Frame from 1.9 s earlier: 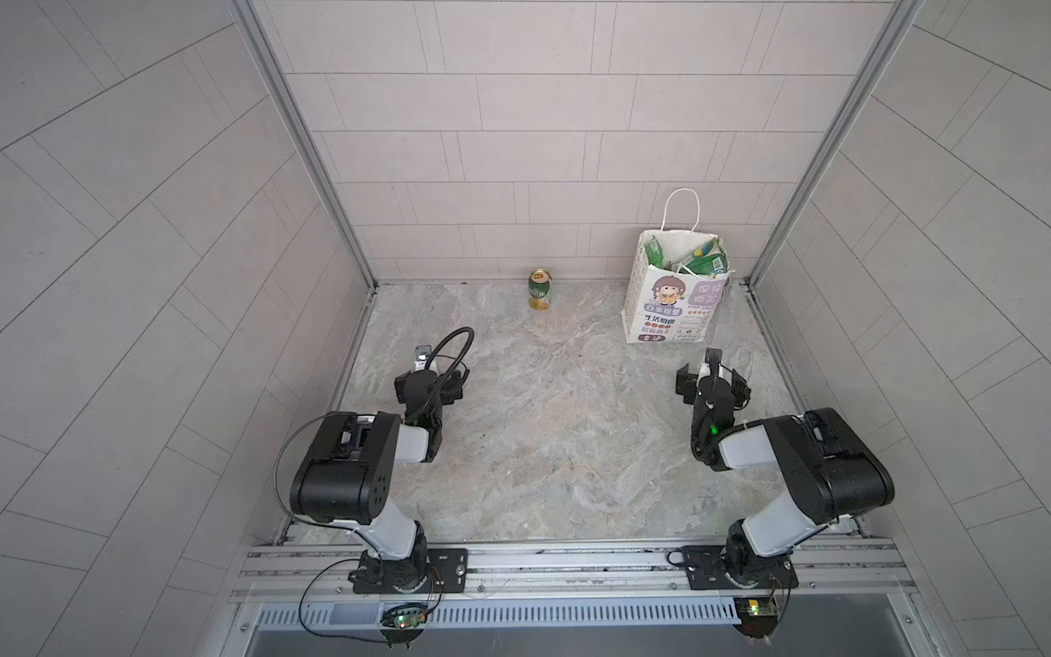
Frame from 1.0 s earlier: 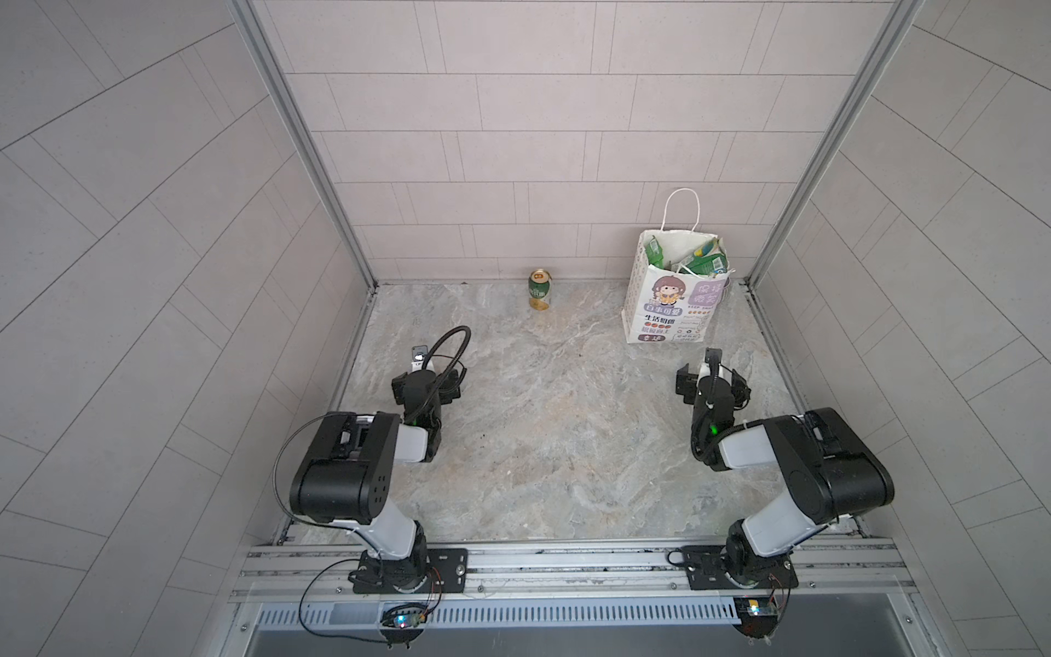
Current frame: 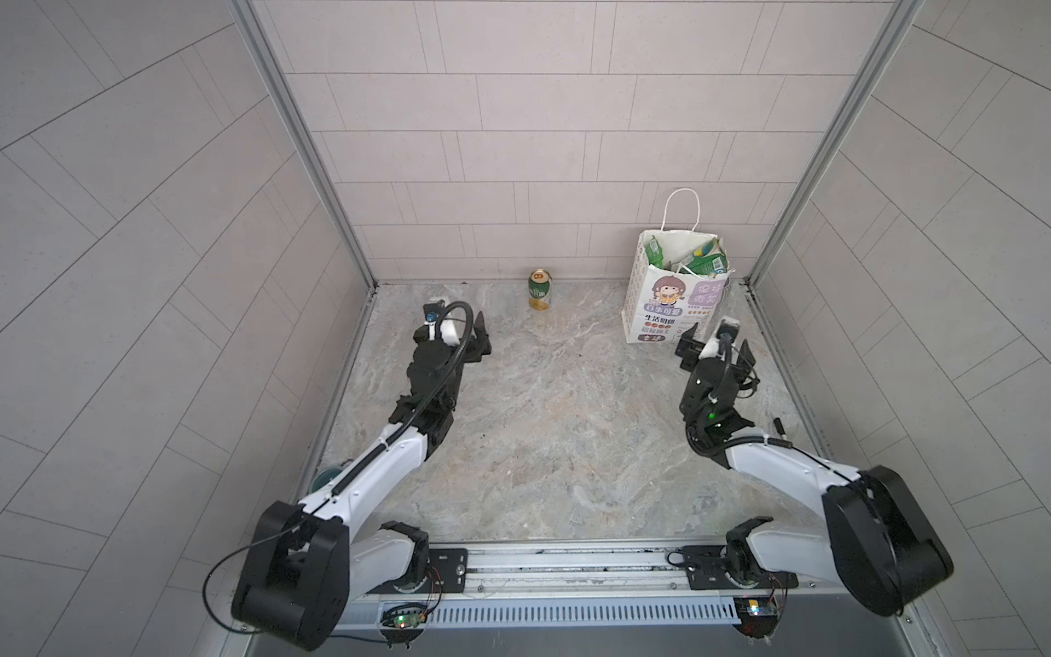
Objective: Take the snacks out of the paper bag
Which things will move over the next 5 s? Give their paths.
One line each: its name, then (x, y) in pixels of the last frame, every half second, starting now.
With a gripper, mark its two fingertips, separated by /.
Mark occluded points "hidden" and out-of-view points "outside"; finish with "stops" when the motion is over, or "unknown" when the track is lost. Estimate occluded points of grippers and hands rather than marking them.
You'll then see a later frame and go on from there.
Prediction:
white paper bag: (675, 289) (675, 289) (675, 289) (674, 289) (668, 290) (657, 295) (637, 306) (616, 320) (582, 332) (564, 337) (563, 338)
green and orange snack packet: (655, 260) (655, 260) (655, 260) (654, 260) (649, 262) (636, 267) (613, 280) (589, 293) (551, 308) (531, 314) (530, 315)
green and yellow Fox's candy packet: (703, 263) (703, 263) (703, 263) (702, 263) (695, 263) (682, 267) (660, 279) (638, 296) (602, 311) (584, 317) (582, 318)
left gripper: (425, 319)/(479, 312) (516, 286)/(552, 282) (573, 268)/(598, 266) (577, 272)/(602, 271) (574, 278)/(597, 277) (564, 285)/(587, 285) (540, 293)/(564, 293) (512, 300)/(532, 300) (485, 308)/(503, 307) (487, 302)/(502, 304) (508, 285)/(517, 293)
right gripper: (693, 325)/(746, 340) (722, 276)/(749, 287) (736, 248)/(745, 258) (728, 255)/(732, 268) (720, 271)/(724, 284) (707, 283)/(710, 296) (686, 295)/(688, 306) (664, 313)/(666, 324) (628, 332)/(629, 345) (614, 344)/(619, 360) (622, 350)/(631, 372)

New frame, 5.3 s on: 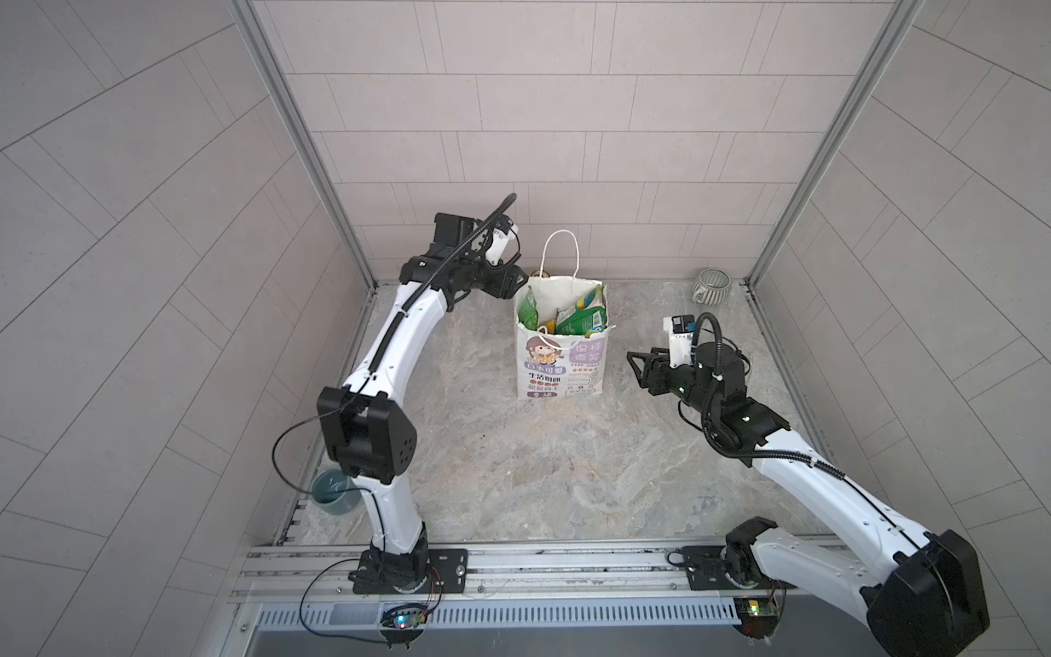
white paper bag: (562, 338) (561, 338) (560, 338) (560, 344) (561, 357) (562, 373) (564, 373) (565, 368) stops
green and orange snack packet: (529, 315) (531, 314) (533, 313) (536, 325) (539, 349) (541, 368) (544, 369) (544, 366) (542, 364) (541, 363) (553, 363)
green and yellow Fox's candy packet: (581, 319) (581, 319) (581, 319) (582, 331) (583, 358) (584, 385) (585, 386) (583, 381) stops
left gripper: (521, 274)/(525, 286) (523, 283)/(523, 293) (526, 291)/(520, 299) (523, 306)/(515, 315) (520, 327)/(512, 334) (522, 341)/(516, 347) (526, 340)/(520, 347) (529, 337)/(522, 345) stops
right gripper: (627, 353)/(639, 379) (625, 356)/(639, 385) (623, 359)/(639, 390) (620, 362)/(638, 396) (615, 359)/(635, 394) (594, 351)/(614, 387) (557, 360)/(574, 390) (539, 355)/(553, 383) (542, 359)/(549, 379) (543, 363)/(547, 375) (553, 354)/(557, 363)

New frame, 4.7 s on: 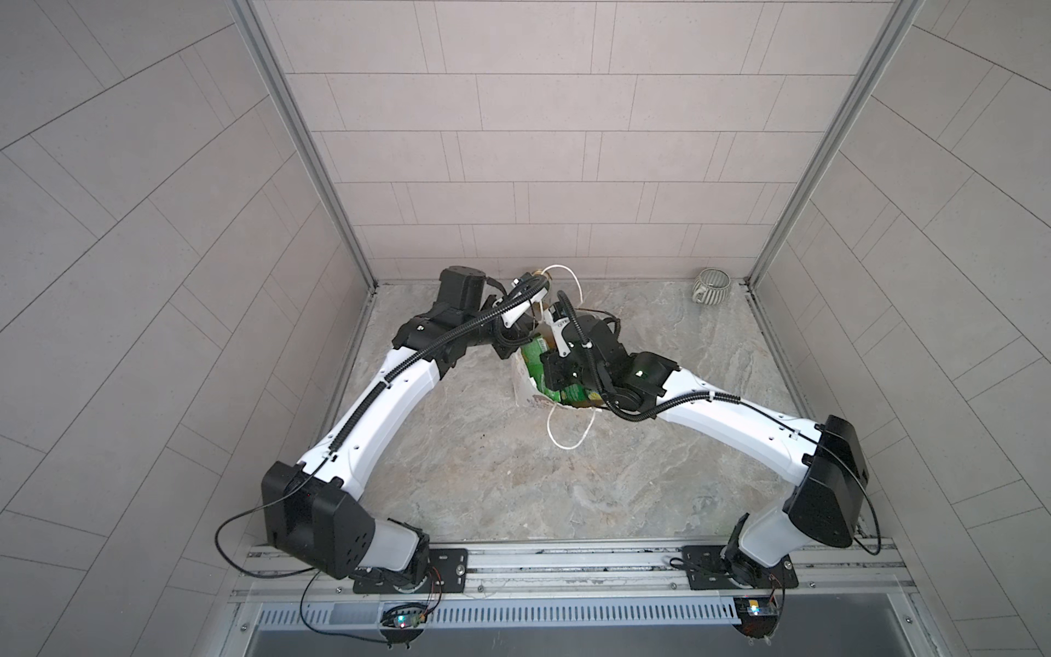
green and orange snack packet: (542, 363) (560, 363) (619, 347) (679, 328) (697, 338) stops
right gripper: (544, 363)/(547, 374) (560, 348)/(563, 355) (627, 332)/(629, 337) (688, 313)/(689, 319) (685, 327)/(691, 331) (681, 329)/(689, 331) (677, 328)/(686, 330) (672, 330)/(688, 333) (685, 322)/(709, 328) (684, 327)/(711, 336) (687, 339)/(714, 347)

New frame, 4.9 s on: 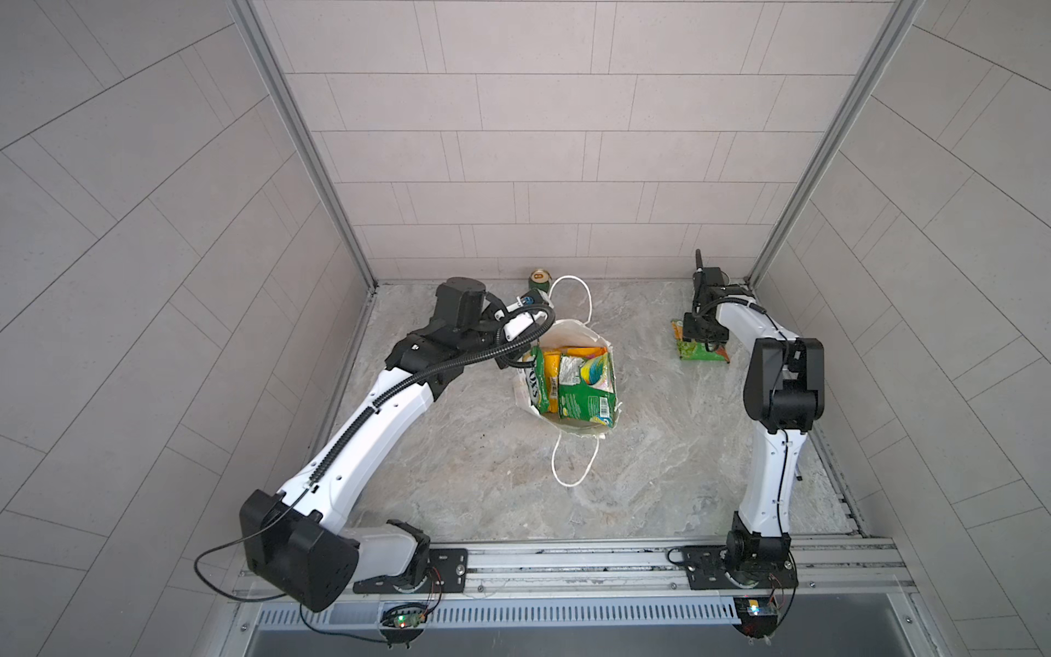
right gripper: (686, 338)/(713, 347) (692, 340)/(718, 348) (688, 330)/(717, 340) (647, 326)/(666, 348) (619, 347)/(641, 377) (590, 377)/(615, 404) (583, 373)/(605, 399) (583, 363)/(601, 389) (582, 363)/(600, 388) (580, 364)/(595, 384) (581, 361)/(588, 372)

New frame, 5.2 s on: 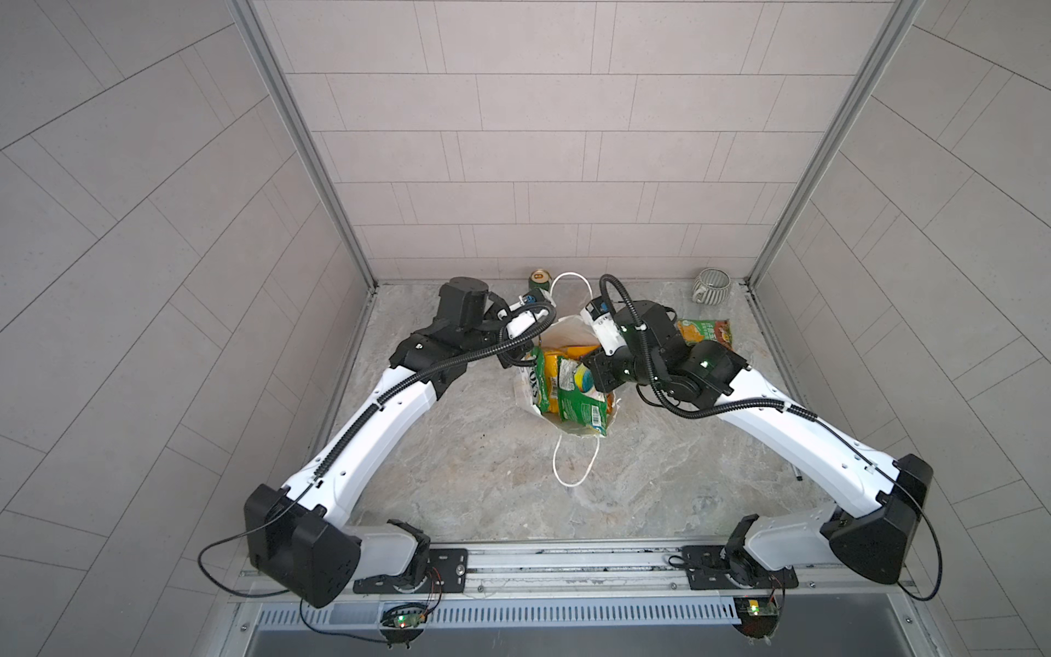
green and yellow Fox's candy packet: (585, 394) (586, 383) (606, 366) (642, 345) (688, 338) (662, 384) (645, 371) (637, 363) stops
right gripper: (581, 360)/(586, 366) (580, 347)/(583, 351) (609, 330)/(611, 335) (652, 309)/(654, 315) (690, 307)/(691, 315) (662, 358)/(667, 363) (644, 348)/(650, 351) (629, 325)/(645, 330) (623, 332)/(646, 337) (621, 356)/(637, 361) (622, 367)/(636, 372)

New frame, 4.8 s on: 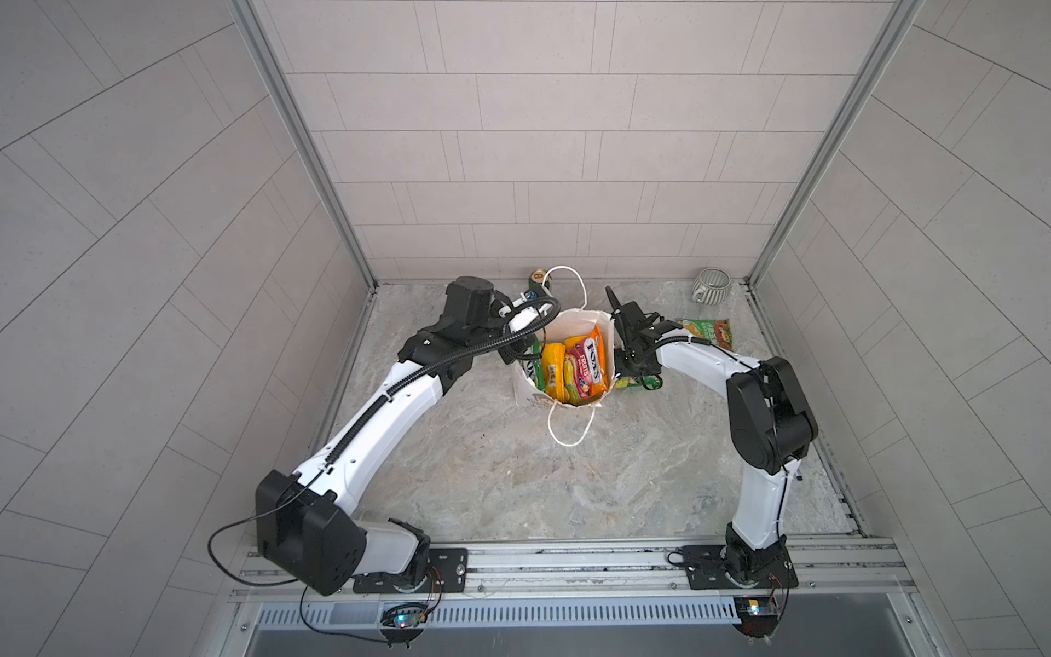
green and yellow Fox's candy packet: (632, 368) (639, 358) (645, 348) (650, 344) (655, 340) (661, 338) stops
right gripper: (619, 371)/(632, 376) (626, 361)/(640, 365) (632, 351)/(649, 355) (637, 347)/(654, 351) (642, 342)/(659, 347) (648, 340)/(666, 345) (655, 322)/(675, 328) (627, 329)/(646, 348) (585, 357)/(599, 389) (574, 363)/(588, 393) (573, 366)/(585, 392)

